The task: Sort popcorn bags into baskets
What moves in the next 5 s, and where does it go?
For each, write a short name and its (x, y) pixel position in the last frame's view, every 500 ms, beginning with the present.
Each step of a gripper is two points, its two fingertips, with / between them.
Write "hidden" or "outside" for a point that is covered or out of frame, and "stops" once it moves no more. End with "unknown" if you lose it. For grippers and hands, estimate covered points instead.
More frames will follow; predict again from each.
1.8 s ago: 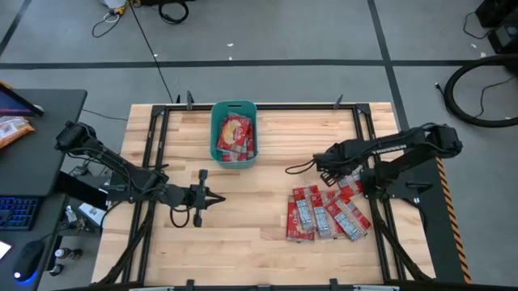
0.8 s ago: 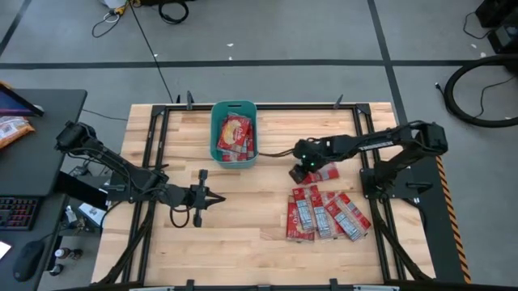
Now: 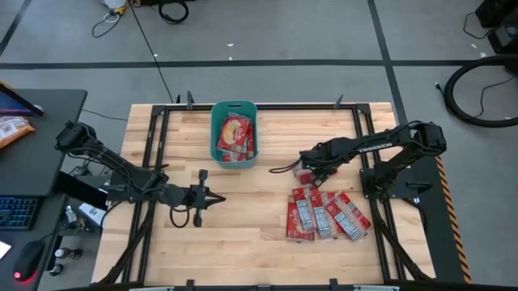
red popcorn bag: (316, 173) (315, 170) (313, 168) (309, 164) (288, 152) (256, 138) (235, 130) stops
robot's left gripper: (226, 199)/(226, 200) (226, 199)/(226, 200) (226, 199)/(226, 200) (226, 199)/(226, 200) (216, 203)/(216, 204) (203, 197)/(203, 198) (197, 192)/(197, 193) stops
robot's right gripper: (321, 175)/(327, 169) (322, 180)/(324, 172) (319, 182)/(319, 174) (316, 178)/(316, 178) (294, 159)/(294, 159) (265, 145)/(265, 145) (247, 132)/(247, 132) (245, 130)/(244, 129) (246, 125)/(245, 120) (269, 159)/(270, 153) (284, 185)/(287, 180)

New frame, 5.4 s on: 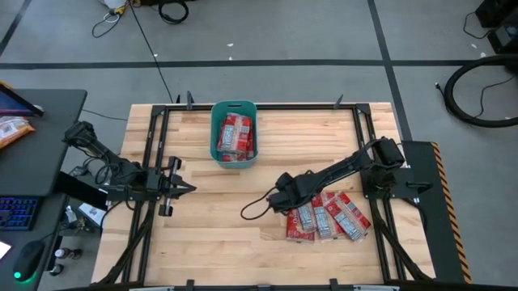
red popcorn bag: (308, 209) (308, 209) (308, 209) (307, 209) (301, 208) (282, 200) (262, 190) (239, 172) (230, 151) (222, 129) (227, 131)
red popcorn bag: (300, 220) (300, 220) (300, 220) (300, 220) (299, 220) (294, 223) (291, 226) stops
robot's right gripper: (292, 195)/(296, 191) (291, 196)/(296, 192) (291, 197)/(295, 193) (293, 200)/(297, 196) (295, 200)/(296, 200) (280, 195)/(280, 194) (252, 185)/(252, 185) (236, 168)/(236, 168) (230, 133)/(230, 133) (223, 118)/(223, 118) (228, 115)/(228, 115)

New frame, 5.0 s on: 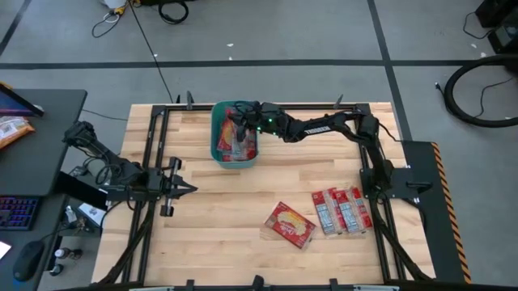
red popcorn bag: (354, 210) (354, 210) (354, 210) (354, 210) (354, 210) (354, 210) (354, 210) (354, 209) (344, 202) (308, 179) (260, 160)
robot's right gripper: (228, 115)/(228, 115) (230, 121)/(231, 120) (244, 129)/(247, 127) (279, 158)/(281, 155) (316, 182)/(320, 177) (335, 206)/(343, 200) (339, 213)/(349, 208) (346, 211)/(351, 208) (343, 206)/(343, 206) (304, 180)/(304, 179) (259, 164)/(259, 164)

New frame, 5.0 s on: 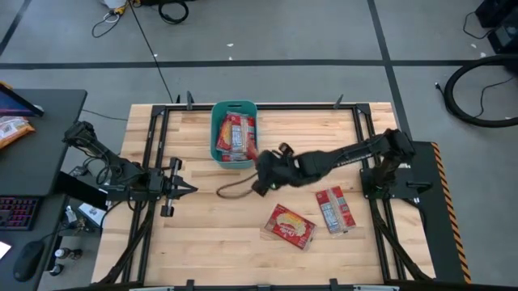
red popcorn bag: (260, 160) (225, 141) (221, 126) (223, 127) (225, 128) stops
robot's right gripper: (259, 164)/(259, 164) (230, 144)/(231, 144) (225, 128)/(225, 127) (236, 122)/(239, 120) (240, 123)/(243, 120) (266, 170)/(269, 166) (288, 207)/(291, 202) (326, 216)/(332, 211) (326, 220)/(333, 214) (338, 221)/(347, 215) (339, 222)/(343, 218)

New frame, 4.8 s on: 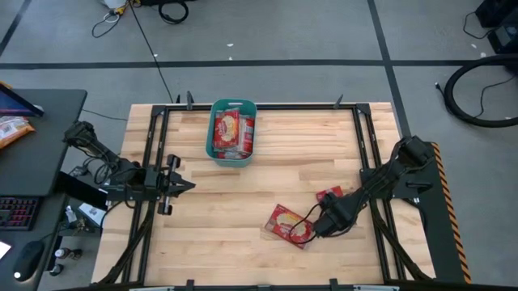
red popcorn bag: (336, 210) (332, 211) (304, 196) (271, 177) (238, 157) (221, 127) (225, 117) (222, 127) (231, 132) stops
robot's right gripper: (338, 222)/(346, 216) (339, 221)/(339, 221) (326, 213)/(326, 213) (285, 194)/(285, 193) (247, 163)/(247, 163) (230, 136)/(230, 136) (228, 124)/(228, 124) (226, 125)/(227, 125) (222, 138)/(224, 137) (229, 181)/(230, 178) (276, 217)/(277, 214)

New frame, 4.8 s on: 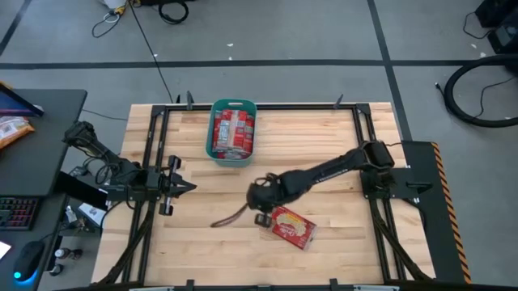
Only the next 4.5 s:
red popcorn bag: (291, 227) (291, 227) (291, 227) (291, 227) (292, 223) (286, 218) (271, 206) (257, 184) (237, 162) (226, 138)
robot's right gripper: (257, 206)/(258, 202) (287, 230)/(290, 223) (283, 245)/(285, 236) (284, 242)/(285, 234) (290, 238)/(290, 234) (289, 230)/(289, 230) (270, 215)/(270, 215) (260, 195)/(260, 195) (241, 174)/(241, 174) (224, 150)/(224, 150)

